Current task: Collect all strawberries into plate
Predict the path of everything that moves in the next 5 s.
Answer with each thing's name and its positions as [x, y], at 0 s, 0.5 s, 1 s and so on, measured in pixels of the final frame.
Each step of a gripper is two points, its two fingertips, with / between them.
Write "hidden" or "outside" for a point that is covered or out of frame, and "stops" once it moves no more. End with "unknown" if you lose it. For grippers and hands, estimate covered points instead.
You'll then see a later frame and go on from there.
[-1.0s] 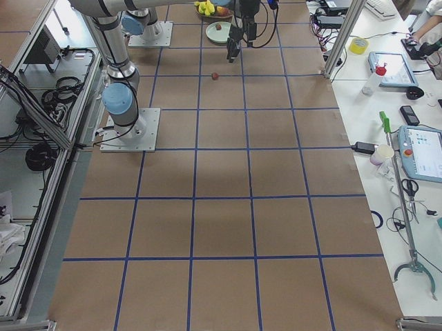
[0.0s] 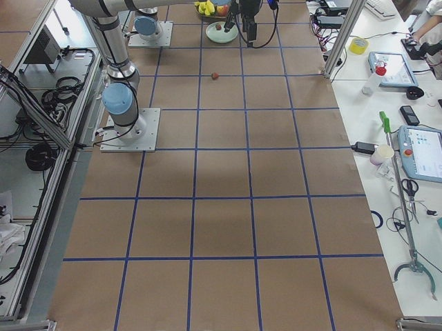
red strawberry: [215, 76] [215, 76] [215, 76] [215, 76] [215, 76] [216, 75] [218, 72] [224, 62] [233, 39] [232, 38] [230, 36]
robot's left gripper: [225, 28]/[225, 32] [224, 26]/[225, 31] [226, 27]/[228, 36] [221, 45]/[225, 55] [215, 63]/[220, 72] [212, 72]/[217, 80] [212, 76]/[215, 80] [222, 66]/[225, 69] [231, 40]/[233, 43] [226, 31]/[227, 34] [224, 29]/[224, 33]

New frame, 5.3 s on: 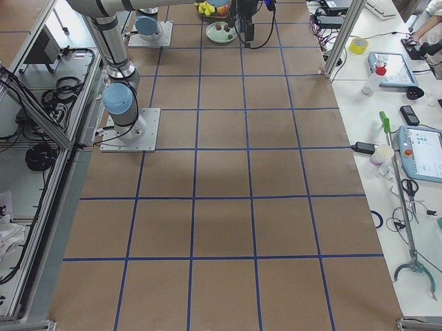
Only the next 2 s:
robot's left gripper: [225, 25]/[226, 32] [239, 10]/[239, 19] outside/[247, 3] outside outside

